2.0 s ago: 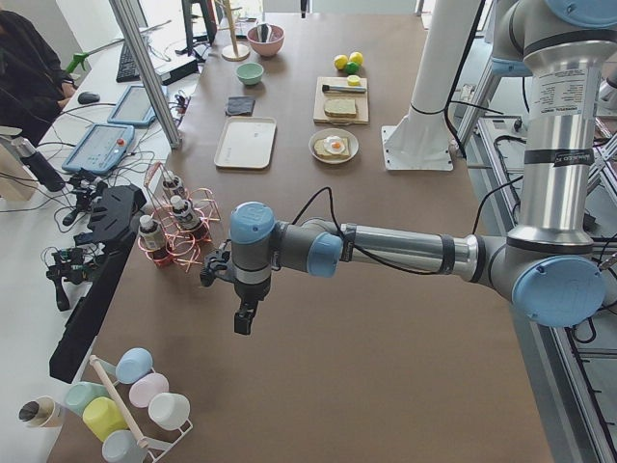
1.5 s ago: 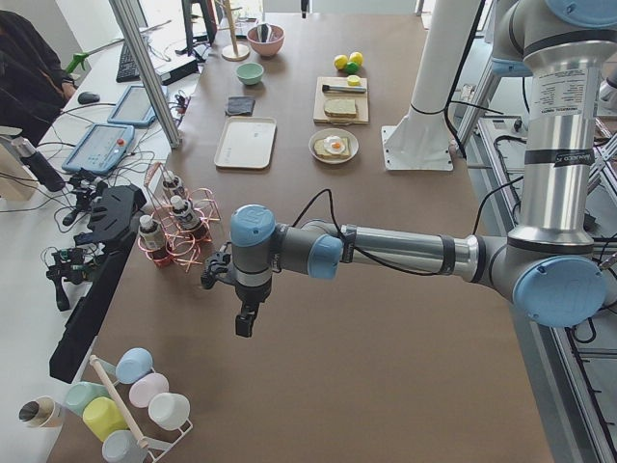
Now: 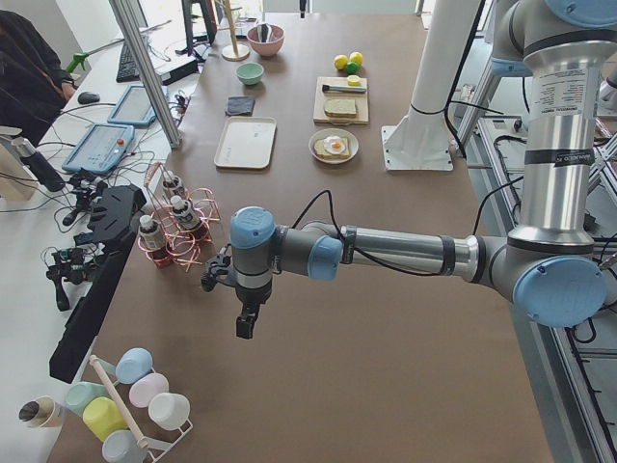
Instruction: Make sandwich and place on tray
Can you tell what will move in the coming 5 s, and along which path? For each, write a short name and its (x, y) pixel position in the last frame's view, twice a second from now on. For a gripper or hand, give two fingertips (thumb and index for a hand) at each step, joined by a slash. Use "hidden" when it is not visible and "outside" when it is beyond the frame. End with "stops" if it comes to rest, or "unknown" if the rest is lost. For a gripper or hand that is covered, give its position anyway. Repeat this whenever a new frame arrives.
robot's left gripper: (248, 336)/(261, 305) (250, 340)/(262, 309) (249, 339)/(261, 308) (242, 312)/(257, 283) (238, 275)/(254, 250) (241, 260)/(255, 236) (246, 247)/(260, 223) (253, 243)/(265, 219) (257, 239)/(269, 216) stops
robot's right gripper: (303, 19)/(305, 12) (303, 19)/(304, 12) (303, 19)/(304, 12) (303, 19)/(304, 12) (302, 22)/(302, 15) (294, 27)/(292, 20) (288, 41)/(287, 35) (291, 63)/(290, 57) (307, 80)/(306, 75) (323, 95)/(320, 88) (335, 102)/(332, 95)

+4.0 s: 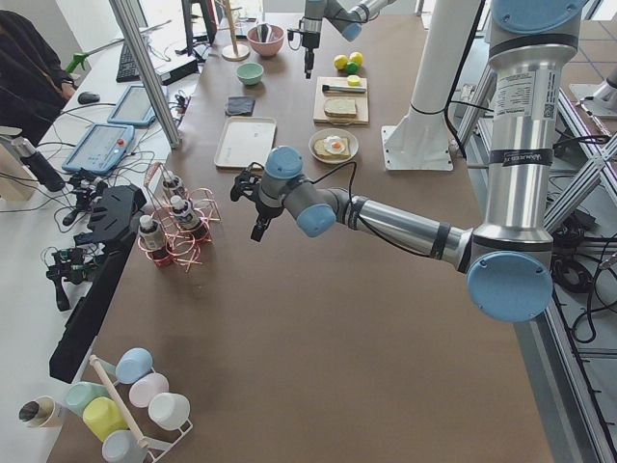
robot's right gripper: (306, 79)/(305, 74) (323, 94)/(320, 87) (335, 102)/(332, 95) (340, 105)/(337, 99) (342, 105)/(340, 100) (342, 105)/(341, 101) (342, 105)/(341, 102) (341, 103)/(341, 103) (339, 95)/(339, 94) (338, 86)/(337, 86) (334, 94)/(334, 94)

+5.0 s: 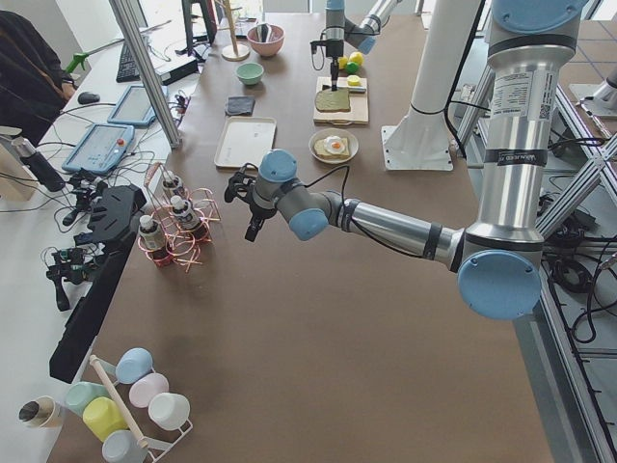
plain bread slice: (333, 100) (336, 116) (337, 130) (332, 132) (332, 135) (332, 138) stops
robot's left gripper: (251, 238)/(262, 214) (251, 238)/(262, 214) (249, 241)/(261, 217) (249, 241)/(260, 218) (249, 242)/(260, 218) (247, 241)/(258, 217) (245, 241)/(256, 217) (244, 241)/(255, 217) (244, 241)/(255, 218) (244, 242)/(255, 218) (245, 223)/(252, 199)
robot's right gripper: (334, 95)/(334, 95) (342, 109)/(342, 110) (340, 123)/(340, 123) (333, 127)/(333, 127) (331, 130)/(331, 130) (333, 131)/(333, 132) (336, 133)/(336, 133) (337, 135)/(337, 135) (336, 134)/(336, 134) (334, 129)/(333, 129) (327, 116)/(327, 118)

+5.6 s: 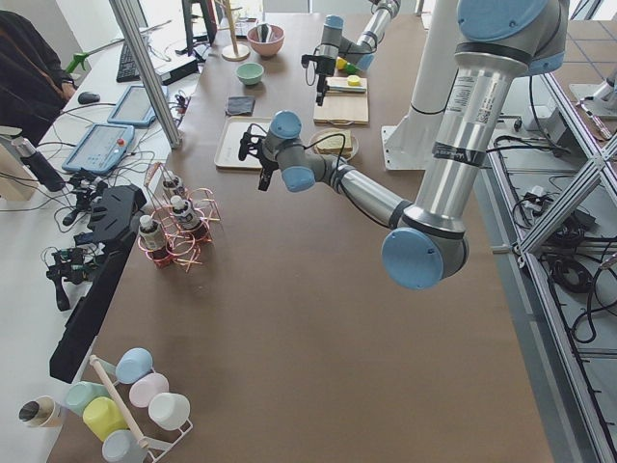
plain bread slice: (334, 141) (334, 141) (334, 141) (334, 141) (334, 141) (334, 141) (334, 141) (334, 141) (333, 141) (332, 134) (331, 128)
robot's left gripper: (268, 178)/(272, 156) (295, 161)/(297, 140) (308, 159)/(311, 138) (311, 161)/(313, 140) (320, 168)/(322, 148) (327, 175)/(329, 156) (334, 172)/(336, 160) (337, 169)/(338, 160) (337, 164)/(337, 161) (336, 157)/(336, 156) (332, 156)/(332, 156)
robot's right gripper: (312, 101)/(314, 104) (293, 73)/(297, 73) (289, 55)/(290, 51) (290, 40)/(289, 32) (295, 24)/(292, 14) (296, 21)/(293, 10) stops

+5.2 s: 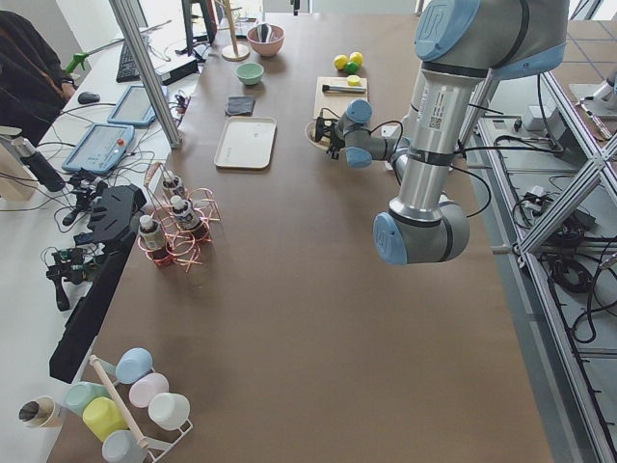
plain bread slice: (331, 126) (320, 122) (309, 118) (297, 114) (281, 115) (269, 118) (257, 120) (246, 122) (245, 125) stops
round white plate: (330, 133) (317, 130) (305, 127) (293, 125) (277, 126) (265, 128) (254, 130) (243, 133) (241, 135) stops
bread slice with fried egg: (329, 134) (317, 131) (305, 127) (293, 125) (277, 126) (265, 128) (255, 131) (244, 134) (242, 136) stops
robot's left gripper: (329, 154)/(329, 154) (319, 152)/(319, 151) (310, 146)/(310, 145) (303, 142)/(303, 141) (291, 144)/(291, 143) (270, 145)/(270, 145) (258, 146)/(258, 145) (256, 149)/(255, 149) (255, 151)/(255, 150) (257, 155)/(252, 148) (259, 154)/(249, 137)

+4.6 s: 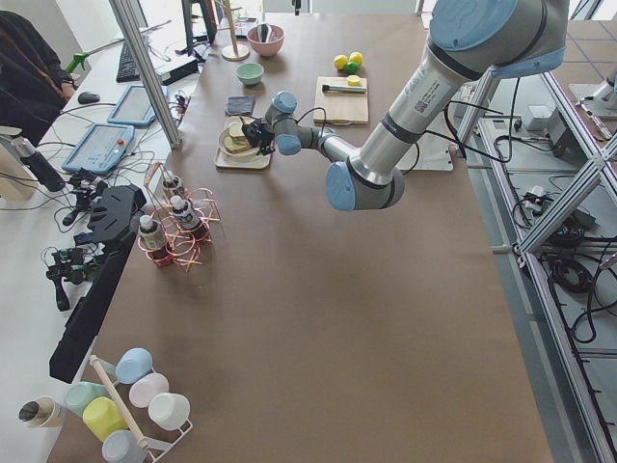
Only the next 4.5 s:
person's hand: (71, 85)/(75, 91) (71, 85)/(75, 91) (71, 85)/(75, 91) (71, 85)/(75, 91) (71, 85)/(75, 91) (71, 81)/(77, 87) (71, 76)/(79, 82) (76, 69)/(83, 75) (82, 61)/(88, 67) (83, 60)/(88, 65)
robot's left gripper: (257, 155)/(252, 147) (259, 151)/(249, 133) (266, 153)/(260, 133) (276, 168)/(277, 150) (273, 189)/(274, 171) (255, 240)/(264, 219) (261, 294)/(268, 268) (266, 325)/(273, 296) (262, 330)/(270, 298) (261, 327)/(269, 296)
robot's right gripper: (298, 17)/(295, 7) (298, 17)/(295, 7) (298, 17)/(295, 7) (298, 16)/(295, 7) (300, 15)/(297, 6) (301, 13)/(299, 4) (305, 14)/(303, 5) (310, 15)/(308, 7) stops

